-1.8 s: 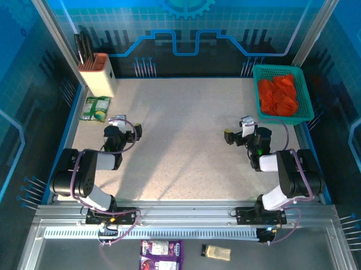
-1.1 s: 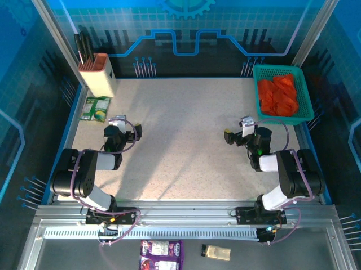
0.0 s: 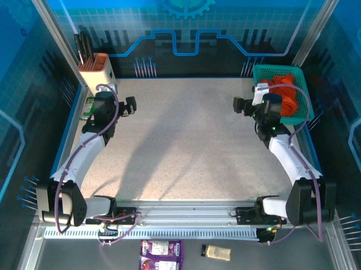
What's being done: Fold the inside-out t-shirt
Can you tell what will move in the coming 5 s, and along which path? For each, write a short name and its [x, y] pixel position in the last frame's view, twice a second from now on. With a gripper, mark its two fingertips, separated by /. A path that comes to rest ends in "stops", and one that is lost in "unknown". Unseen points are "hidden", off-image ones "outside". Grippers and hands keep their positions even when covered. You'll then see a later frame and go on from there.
orange t-shirt: [278, 96] [278, 96] [278, 96] [273, 96] [252, 97] [218, 107] [190, 124] [197, 128] [199, 129] [189, 125] [184, 124]
robot's left gripper: [109, 103]/[130, 99] [125, 112]/[143, 108] [132, 115]/[148, 110] [133, 118]/[150, 112] [129, 113]/[146, 108] [127, 108]/[145, 103] [142, 117]/[158, 114] [153, 132]/[165, 130] [161, 130]/[168, 128] [157, 113]/[157, 113] [111, 65]/[112, 65]
robot's right gripper: [238, 98]/[258, 97] [264, 91]/[277, 97] [262, 95]/[270, 100] [271, 100]/[272, 100] [267, 63]/[268, 63] [199, 72]/[199, 72] [238, 110]/[246, 112] [218, 144]/[229, 145] [212, 152]/[219, 154] [224, 133]/[224, 133] [269, 83]/[270, 83]

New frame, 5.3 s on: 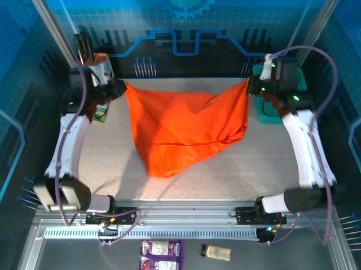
orange t-shirt: [182, 125] [178, 134] [177, 134] [177, 134] [177, 134] [178, 134] [188, 132] [197, 130] [206, 129] [212, 133] [186, 124]
robot's left gripper: [126, 84]/[126, 84] [136, 108]/[136, 108] [136, 112]/[136, 112] [136, 113]/[136, 113] [136, 114]/[136, 114] [135, 114]/[135, 114] [126, 48]/[126, 47] [152, 70]/[152, 70] [183, 127]/[183, 127] [199, 143]/[206, 145] [159, 128]/[165, 126]
robot's right gripper: [250, 81]/[251, 81] [213, 98]/[219, 99] [155, 150]/[165, 147] [135, 147]/[149, 143] [144, 149]/[150, 148] [163, 138]/[164, 137] [183, 67]/[183, 67] [227, 78]/[227, 78] [240, 130]/[240, 130] [238, 121]/[238, 121] [242, 129]/[242, 129]

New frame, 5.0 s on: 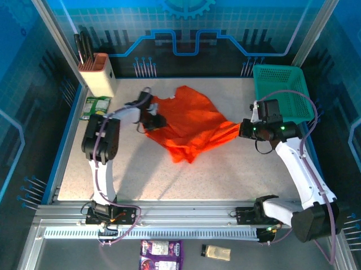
orange t-shirt: [186, 124] [183, 130] [182, 130] [182, 130] [183, 130] [184, 127] [186, 125] [184, 126] [182, 128] [179, 130] [179, 132]
robot's left gripper: [160, 128]/[166, 127] [159, 121]/[165, 120] [182, 162]/[188, 167] [182, 171]/[187, 178] [185, 169]/[185, 169] [187, 139]/[188, 139] [188, 131]/[188, 131] [184, 133]/[184, 133] [187, 130]/[187, 130] [170, 147]/[171, 147] [162, 152]/[168, 154]
robot's right gripper: [242, 129]/[242, 129] [239, 148]/[246, 150] [225, 148]/[232, 149] [225, 147]/[233, 149] [225, 152]/[232, 153] [206, 165]/[211, 166] [188, 151]/[190, 151] [196, 136]/[198, 135] [183, 142]/[186, 140] [189, 132]/[194, 131] [196, 129]/[198, 129]

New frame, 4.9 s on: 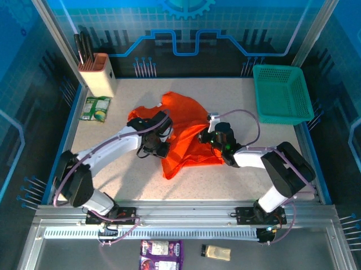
orange t-shirt: [179, 132] [179, 132] [179, 132] [179, 132] [178, 130] [177, 130] [177, 131] [175, 134] [176, 141] [177, 143] [177, 152]
robot's left gripper: [162, 154]/[164, 155] [179, 137]/[187, 143] [186, 139]/[191, 143] [190, 126]/[190, 126] [190, 125]/[191, 125] [191, 122]/[191, 122] [194, 123]/[194, 123] [205, 138]/[205, 138] [203, 140]/[203, 140] [219, 142]/[219, 142] [188, 125]/[188, 125]
robot's right gripper: [196, 127]/[198, 127] [196, 132]/[197, 132] [196, 137]/[198, 137] [200, 140]/[203, 140] [193, 157]/[193, 157] [178, 145]/[179, 144] [175, 146]/[176, 146] [165, 138]/[169, 136] [168, 139]/[176, 135] [149, 138]/[161, 132] [172, 146]/[176, 144]

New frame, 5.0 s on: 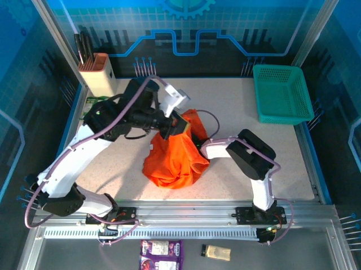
orange t-shirt: [177, 152] [181, 142] [185, 132] [188, 126] [187, 132] [186, 138] [185, 142] [185, 142] [186, 142] [184, 140] [183, 138]
robot's left gripper: [189, 125]/[189, 125] [157, 119]/[157, 119] [160, 128]/[160, 128] [133, 130]/[133, 130] [121, 124]/[122, 124] [145, 115]/[155, 113] [199, 123]/[208, 127] [205, 126]/[212, 130] [207, 130]/[215, 134] [196, 119]/[196, 119] [193, 122]/[193, 122]
robot's right gripper: [171, 145]/[176, 144] [193, 144]/[194, 144] [196, 119]/[197, 119] [236, 106]/[236, 106] [244, 145]/[245, 145] [226, 144]/[237, 146] [219, 142]/[228, 142] [222, 140]/[223, 140] [222, 138]/[223, 138] [219, 152]/[219, 152] [213, 157]/[218, 157]

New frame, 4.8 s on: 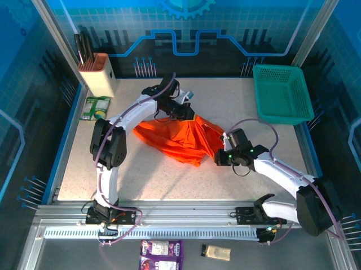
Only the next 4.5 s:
orange t-shirt: [182, 138] [183, 139] [185, 140] [186, 142] [187, 142] [188, 142] [191, 140] [192, 134] [194, 130] [203, 136]
robot's left gripper: [193, 119]/[194, 119] [196, 121]/[197, 121] [197, 124]/[198, 124] [199, 125]/[200, 125] [199, 125]/[199, 125] [187, 125]/[192, 125] [153, 137]/[161, 135] [158, 142]/[160, 141] [137, 112]/[137, 112] [107, 98]/[108, 98]
robot's right gripper: [216, 159]/[216, 159] [204, 141]/[211, 143] [201, 124]/[208, 129] [204, 121]/[209, 125] [205, 122]/[210, 124] [210, 121]/[210, 122] [214, 125]/[215, 125] [214, 125]/[215, 125] [230, 94]/[230, 94] [253, 97]/[253, 97]

